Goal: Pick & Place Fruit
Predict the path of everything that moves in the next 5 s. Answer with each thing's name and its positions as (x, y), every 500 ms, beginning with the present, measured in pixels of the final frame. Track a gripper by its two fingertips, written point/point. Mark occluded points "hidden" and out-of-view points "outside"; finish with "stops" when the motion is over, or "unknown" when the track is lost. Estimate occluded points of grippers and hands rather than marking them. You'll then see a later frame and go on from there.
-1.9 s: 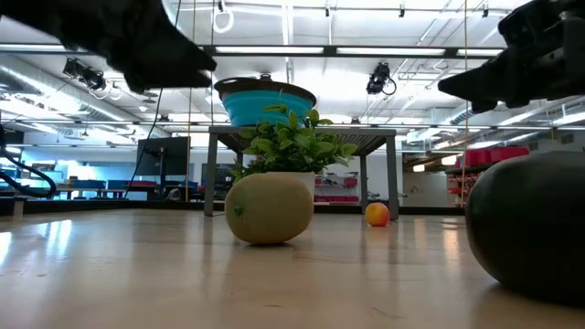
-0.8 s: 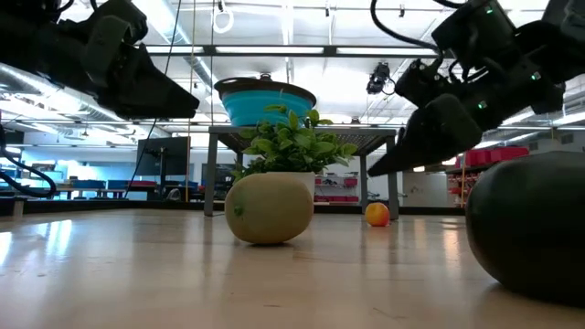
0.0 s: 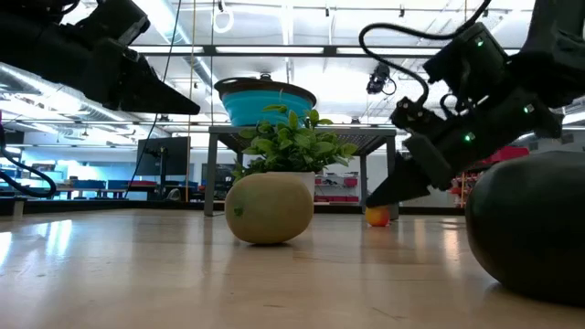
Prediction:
orange-red peach: (377, 215) (378, 215) (380, 215) (363, 154) (346, 93) (324, 61) (297, 73) hidden hidden hidden hidden
robot's left gripper: (198, 109)/(199, 109) (212, 112)/(212, 112) (213, 114)/(213, 113) (213, 116)/(213, 115) (211, 118)/(211, 116) (213, 115)/(213, 112) (212, 116)/(212, 114) stops
robot's right gripper: (368, 207)/(374, 206) (372, 217)/(377, 215) (374, 217)/(379, 215) (366, 205)/(370, 205) (365, 113)/(371, 115) (309, 47)/(317, 51) (283, 70)/(291, 72) (280, 70)/(291, 72) (277, 44)/(291, 50) (296, 46)/(298, 65) (329, 73)/(323, 100)

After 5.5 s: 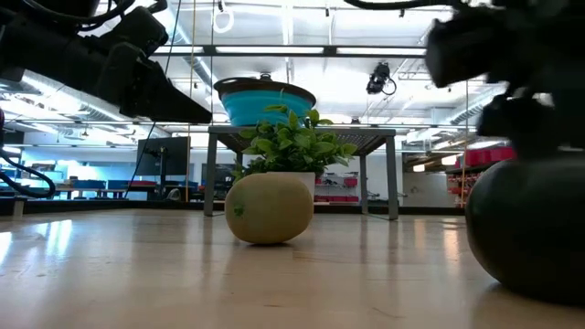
small red fruit: hidden hidden hidden hidden hidden (515, 146) (390, 100) hidden hidden hidden hidden
robot's right gripper: outside/(548, 180) outside outside outside outside outside (353, 93)/(355, 90) (259, 58)/(267, 57) (268, 73)/(275, 73) (265, 72)/(277, 73) (266, 34)/(278, 42)

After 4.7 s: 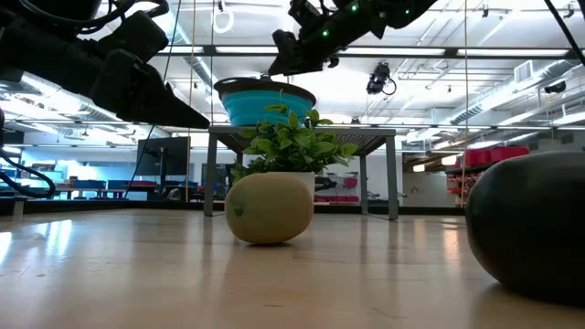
tan kiwi: (269, 208) (269, 208) (269, 208) (269, 208) (269, 208) (269, 208) (270, 208) (272, 208) (273, 207) (277, 183) (282, 159)
robot's right gripper: (268, 71)/(282, 71) (282, 51)/(290, 62) (379, 63)/(376, 85) (374, 21)/(365, 50) (320, 26)/(314, 51) (279, 83)/(275, 97) (252, 141)/(248, 152) (271, 190)/(264, 188) (277, 228)/(267, 215) (265, 216)/(264, 205) (278, 166)/(277, 163)

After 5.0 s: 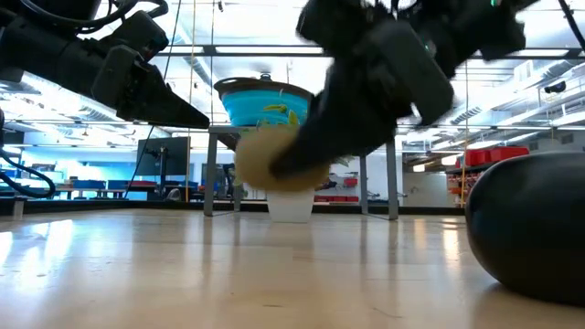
tan kiwi: (282, 159) (312, 74) (304, 56) (292, 65) hidden hidden hidden hidden hidden hidden hidden
robot's left gripper: (209, 125)/(208, 122) (208, 127)/(207, 124) (208, 127)/(207, 124) (208, 127)/(207, 125) (207, 128)/(207, 127) (205, 132)/(204, 132) (206, 130)/(205, 129) (206, 130)/(206, 128) (207, 128)/(207, 125) (207, 128)/(207, 125) (199, 155)/(200, 148)
robot's right gripper: (278, 166)/(277, 163) (311, 72)/(321, 70) (283, 44)/(300, 48) (277, 61)/(291, 66) (275, 70)/(293, 73) (268, 45)/(286, 53) (267, 58)/(281, 66) (323, 81)/(322, 106) (402, 88)/(374, 127) (444, 74)/(405, 125) (461, 64)/(414, 121)

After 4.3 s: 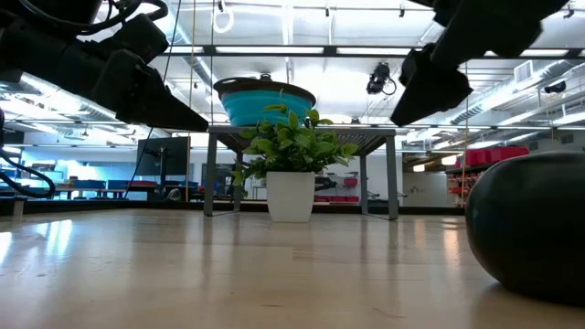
dark green avocado: (556, 228) (556, 228) (556, 228) (556, 228) (556, 228) (557, 228) (563, 228) (562, 228) (561, 228) (455, 129) (348, 31)
robot's left gripper: (207, 127)/(207, 125) (204, 142)/(204, 137) (198, 133)/(200, 117) (212, 115)/(216, 89) (266, 75)/(279, 49) (267, 80)/(278, 62) (272, 105)/(283, 96) stops
robot's right gripper: (435, 71)/(398, 122) (454, 66)/(411, 121) (505, 46)/(434, 114) (541, 28)/(438, 100) outside/(493, 103) outside/(479, 104) outside/(482, 196) outside/(478, 229) outside/(484, 230) (521, 71)/(436, 108) (328, 30)/(339, 49)

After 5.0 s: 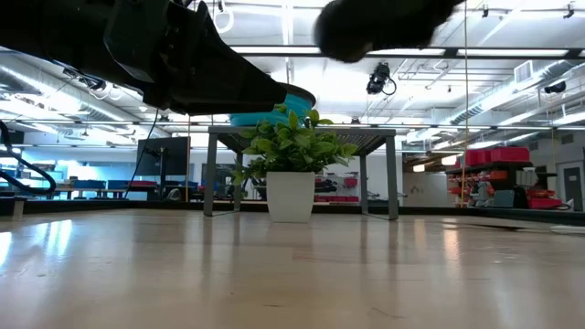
dark green avocado: (348, 31) (325, 41) (303, 51) (289, 57) hidden hidden hidden hidden hidden hidden hidden
robot's left gripper: (272, 104)/(283, 95) (273, 105)/(284, 96) (279, 111)/(289, 102) (279, 113)/(289, 105) (279, 115)/(288, 108) (277, 119)/(287, 112) (278, 120)/(289, 111) (278, 121)/(290, 110) (289, 86)/(293, 53) (36, 60)/outside outside
robot's right gripper: (328, 30)/(339, 49) (272, 21)/(288, 38) (271, 43)/(288, 50) (270, 54)/(287, 62) (268, 48)/(287, 59) (299, 58)/(308, 74) (435, 91)/(417, 115) (515, 78)/(473, 107) (480, 114)/(429, 136) (411, 130)/(379, 129) (392, 143)/(365, 135)

